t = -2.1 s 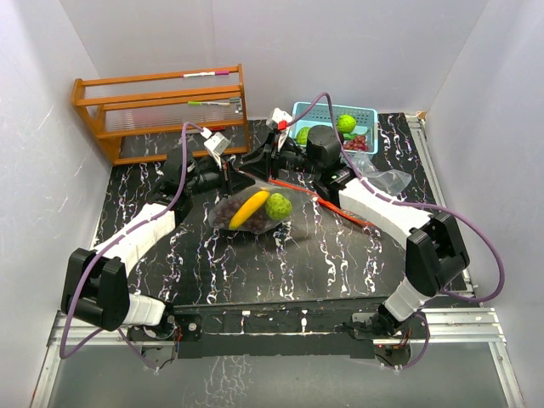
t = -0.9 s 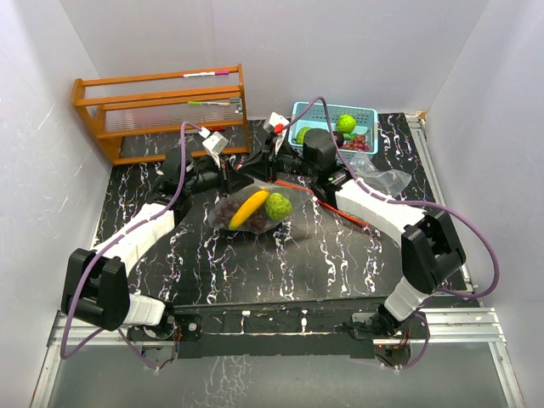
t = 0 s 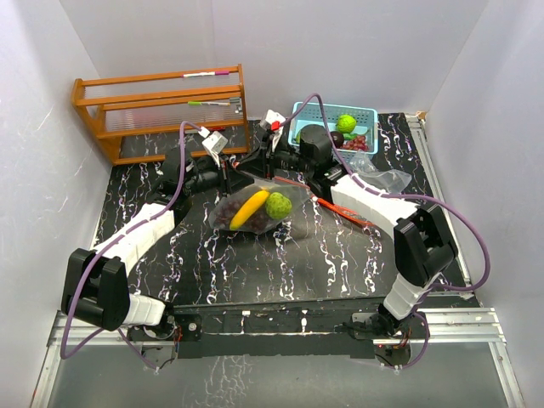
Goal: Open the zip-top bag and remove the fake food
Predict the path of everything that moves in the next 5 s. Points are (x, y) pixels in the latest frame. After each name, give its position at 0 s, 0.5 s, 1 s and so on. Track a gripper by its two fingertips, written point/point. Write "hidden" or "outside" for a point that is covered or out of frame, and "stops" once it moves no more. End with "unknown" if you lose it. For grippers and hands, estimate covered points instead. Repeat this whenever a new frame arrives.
clear zip-top bag with orange zipper: (257, 204) (255, 202) (246, 195) (246, 183) (253, 188) (257, 190) (257, 191) (262, 191) (272, 185) (274, 176) (261, 175)
yellow fake banana: (248, 208) (248, 207) (241, 201) (237, 189) (243, 189) (249, 192) (251, 193) (257, 195) (266, 189) (272, 181) (256, 180)
bumpy green fake fruit: (278, 206) (278, 206) (270, 201) (264, 193) (274, 193) (281, 195) (282, 196) (284, 198) (289, 197) (293, 187) (276, 191)
dark purple grape bunch: (257, 220) (256, 220) (248, 215) (244, 203) (250, 201) (257, 204) (258, 204) (263, 207) (267, 200) (272, 184) (259, 189)
dark purple grape bunch: (228, 212) (228, 212) (223, 207) (222, 187) (226, 189) (231, 195) (233, 195) (238, 197) (252, 186) (262, 179) (248, 181)
robot's left gripper: (254, 179)/(255, 179) (254, 178)/(254, 178) (233, 161)/(233, 161) (233, 151)/(234, 151) (257, 161)/(258, 161) (257, 162)/(257, 162) (258, 164)/(258, 164) (257, 163)/(258, 164) (243, 155)/(260, 158) (257, 167)/(260, 167) (248, 157)/(249, 157)
robot's right gripper: (237, 165)/(238, 163) (252, 169)/(252, 167) (275, 184)/(277, 183) (287, 193)/(290, 190) (273, 168)/(282, 159) (273, 171)/(280, 164) (276, 170)/(284, 163) (274, 174)/(275, 173) (272, 152)/(273, 151) (266, 145)/(267, 144) (241, 145)/(242, 144)

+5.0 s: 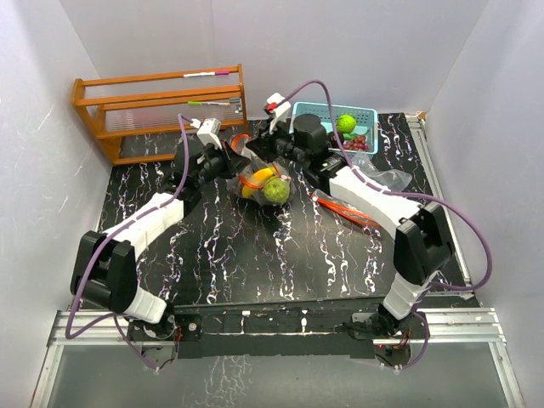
clear zip-top bag with orange zipper: (262, 174) (255, 185) (256, 190) (257, 191) (259, 193) (260, 195) (260, 200) (261, 204) stops
yellow fake banana: (257, 180) (244, 183) (245, 184) (249, 185) (251, 188) (252, 189) (255, 188) (257, 190) (256, 192) stops
bumpy green fake fruit: (276, 190) (269, 199) (268, 206) (269, 210) (274, 213) (272, 215) (265, 222) (263, 225) (265, 226) (268, 227) (269, 229)
dark purple grape bunch: (259, 189) (250, 197) (250, 200) (252, 200) (254, 203) (254, 204) (259, 205) (263, 206) (265, 206) (266, 206) hidden
robot's left gripper: (250, 159)/(250, 159) (243, 155)/(244, 155) (255, 170)/(256, 170) (260, 172)/(260, 172) (265, 172)/(265, 172) (269, 175)/(269, 175) (269, 180)/(269, 180) (268, 181)/(268, 181) (266, 183)/(267, 183) stops
robot's right gripper: (245, 144)/(246, 144) (250, 164)/(251, 163) (271, 167)/(276, 164) (262, 191)/(263, 190) (275, 197)/(278, 197) (264, 206)/(282, 198) (259, 220)/(275, 213) (266, 224)/(274, 220) (266, 213)/(269, 211) (261, 212)/(265, 210) (255, 226)/(273, 217)

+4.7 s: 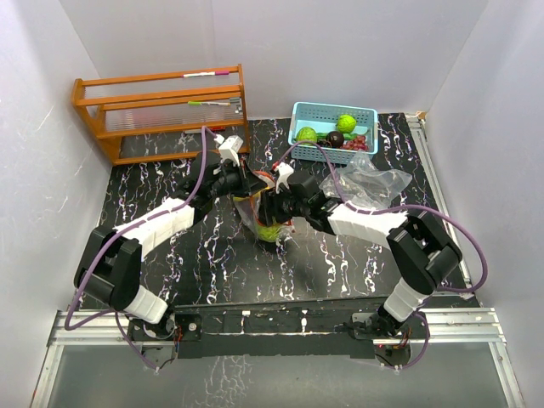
bumpy green fake fruit: (269, 229) (269, 230) (268, 231) (276, 215) (294, 182) (316, 145) (326, 135) stops
robot's right gripper: (254, 218)/(267, 212) (255, 232)/(274, 220) (258, 232)/(271, 224) (269, 218)/(286, 210) (287, 183)/(305, 178) (304, 144)/(322, 144) (323, 124)/(342, 127) (311, 139)/(334, 139) (274, 166)/(278, 164) (270, 206)/(273, 205) (272, 202)/(276, 201)

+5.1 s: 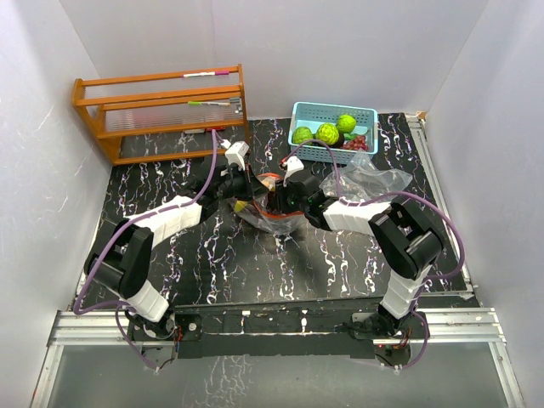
dark purple grape bunch: (271, 203) (271, 203) (270, 202) (277, 201) (276, 203) (271, 203) (274, 203) (276, 197) (294, 170) (315, 139) hidden
dark purple grape bunch: (260, 214) (258, 214) (257, 214) (266, 218) (266, 218) (266, 218) (267, 218) (268, 216) (272, 209) (275, 205) (275, 205)
robot's right gripper: (273, 202)/(278, 200) (260, 206)/(281, 198) (270, 208)/(272, 207) (269, 195)/(281, 190) (271, 200)/(272, 200) (256, 208)/(273, 201) (265, 204)/(268, 203) (272, 185)/(275, 184) (292, 158)/(294, 157) (326, 109)/(330, 109) (345, 100)/(349, 101)

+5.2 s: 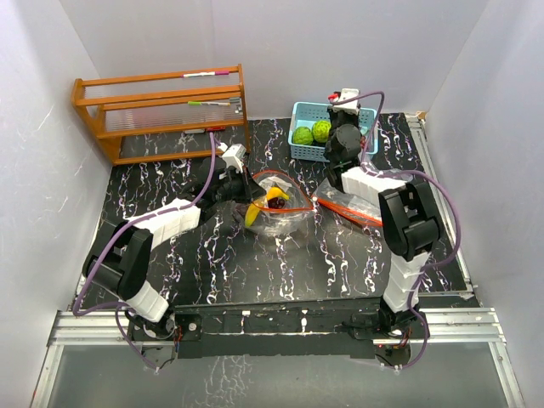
clear zip-top bag with orange zipper: (274, 203) (275, 207) (275, 207) (270, 214) (270, 214) (270, 212) (270, 210) (271, 207) (272, 204) (277, 198) (284, 190)
yellow fake banana: (263, 202) (263, 203) (263, 203) (257, 207) (256, 207) (256, 206) (256, 206) (257, 204) (259, 202) (264, 196) (271, 186)
bumpy green fake fruit: (322, 131) (307, 122) stops
dark purple grape bunch: (275, 205) (275, 207) (275, 207) (272, 211) (272, 211) (272, 211) (273, 211) (273, 208) (273, 206) (276, 200) (280, 191)
robot's right gripper: (351, 97)/(355, 97) (340, 105)/(362, 106) (306, 120)/(321, 115) (268, 198)/(270, 196) (265, 188)/(268, 186) (274, 205)/(277, 204) (265, 210)/(271, 207) (265, 207)/(282, 197) (276, 201)/(278, 200) (275, 184)/(277, 183) (274, 182)/(276, 181)

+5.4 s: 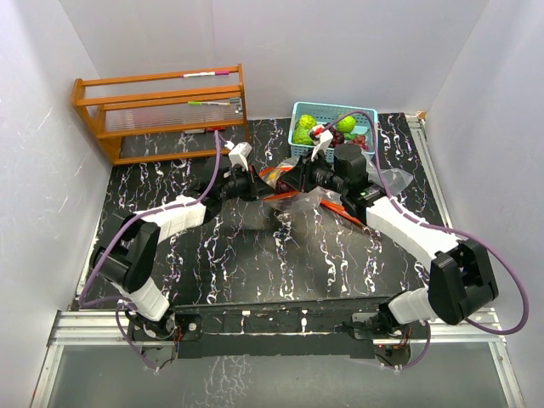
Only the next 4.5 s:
clear zip-top bag with orange zipper: (290, 184) (293, 184) (295, 181) (295, 177) (294, 173) (305, 183) (302, 174) (300, 169) (294, 178) (290, 183)
yellow fake banana: (277, 178) (279, 178) hidden hidden hidden (312, 190) hidden (306, 176) hidden hidden
dark purple grape bunch: (284, 184) (286, 183) (286, 181) (284, 180) (283, 178) (289, 176) (287, 174) (285, 173) (279, 186) (275, 188)
robot's left gripper: (272, 189)/(272, 189) (275, 189)/(276, 189) (282, 197)/(282, 197) (279, 189)/(279, 189) (276, 180)/(276, 180) (289, 195)/(289, 195) (277, 173)/(277, 173) (284, 185)/(285, 185) (269, 200)/(271, 200) (271, 203)/(271, 203)
robot's right gripper: (280, 176)/(282, 175) (284, 170)/(285, 169) (278, 166)/(280, 165) (280, 166)/(282, 166) (280, 166)/(281, 166) (283, 155)/(285, 155) (280, 158)/(281, 158) (277, 155)/(278, 154) (282, 174)/(283, 174) (270, 172)/(271, 173)

